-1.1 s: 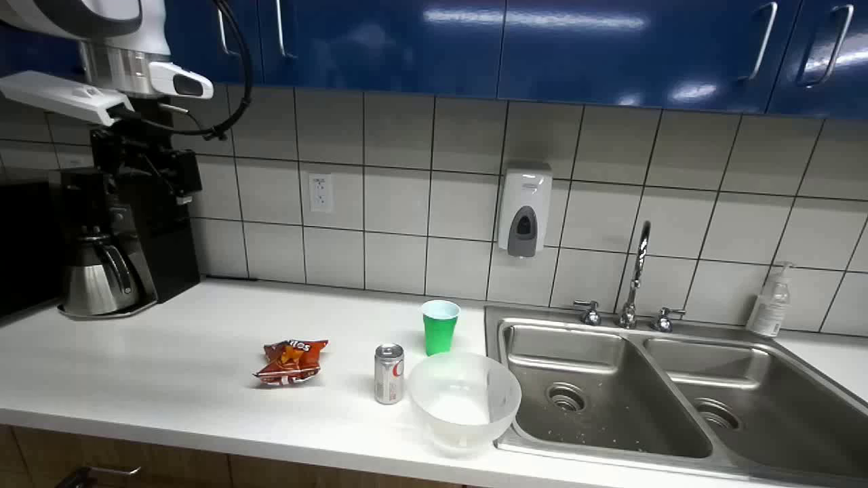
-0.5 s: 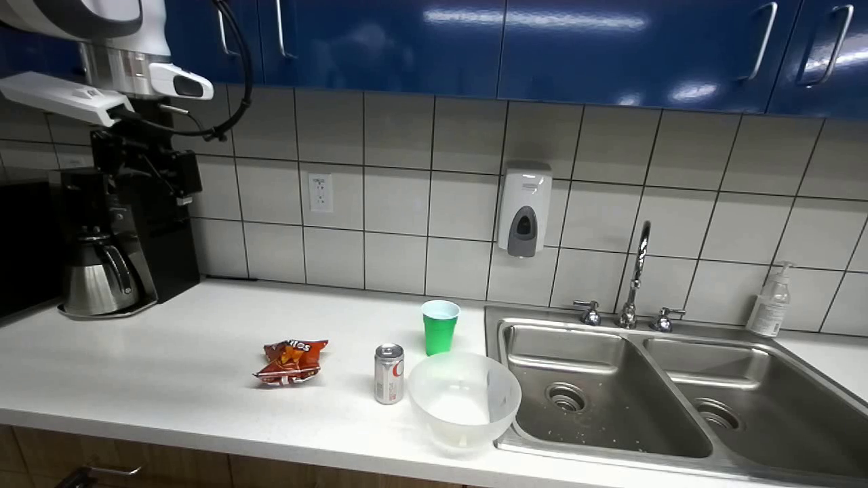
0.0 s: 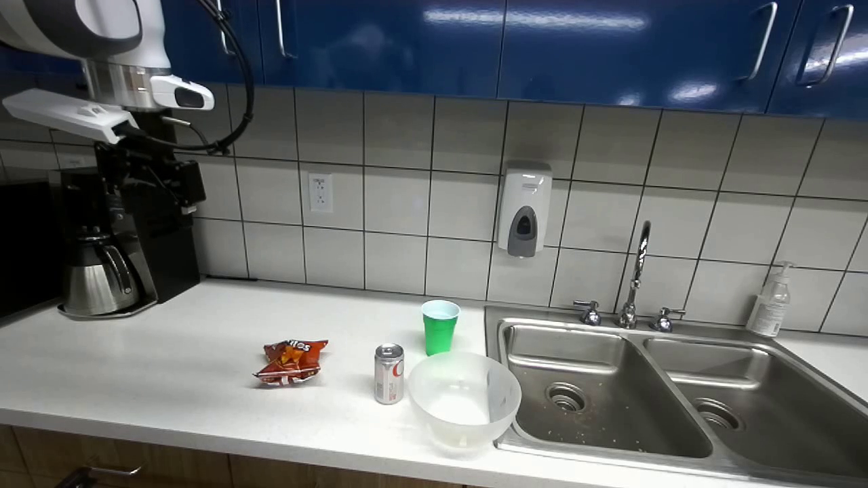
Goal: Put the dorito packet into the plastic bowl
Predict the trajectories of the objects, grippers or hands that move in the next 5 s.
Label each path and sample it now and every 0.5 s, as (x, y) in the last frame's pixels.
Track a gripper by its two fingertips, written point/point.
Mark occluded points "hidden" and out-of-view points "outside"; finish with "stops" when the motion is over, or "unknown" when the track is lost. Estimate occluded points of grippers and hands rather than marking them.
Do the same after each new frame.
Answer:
gripper: (187, 225)/(136, 213) (200, 245)/(148, 237) (245, 265)/(193, 262) (281, 276)/(232, 277) (294, 291)/(245, 296) (304, 306)/(257, 315) (306, 316)/(260, 327) (304, 326)/(260, 338) (304, 334)/(260, 346) (297, 343)/(270, 351) (290, 352)/(289, 352)

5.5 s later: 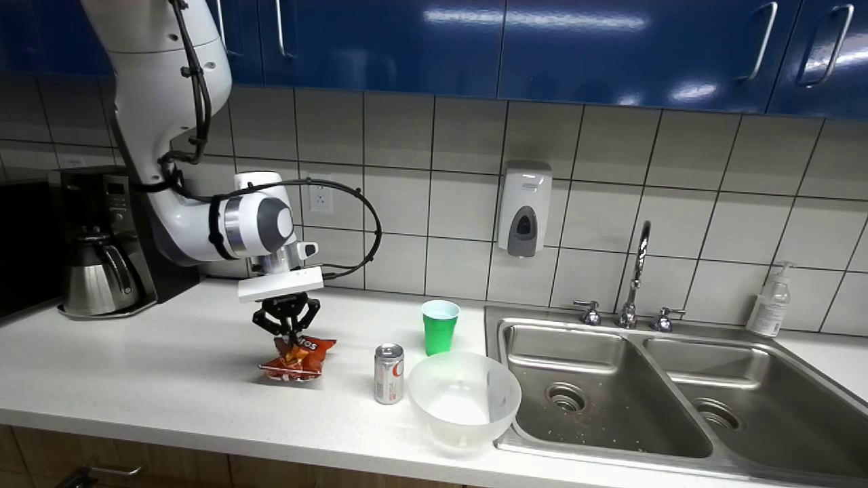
red Doritos packet: (297, 358) (312, 322) (336, 306) (371, 301) (410, 312) (442, 339) (459, 370) (460, 395) (461, 411) stops
gripper: (296, 348)/(295, 348) (310, 312)/(310, 312) (332, 296)/(331, 296) (367, 287)/(367, 287) (407, 299)/(406, 299) (438, 325)/(438, 325) (457, 356)/(456, 356) (472, 377)/(458, 375) (468, 357)/(428, 354) (406, 319)/(359, 313) unknown

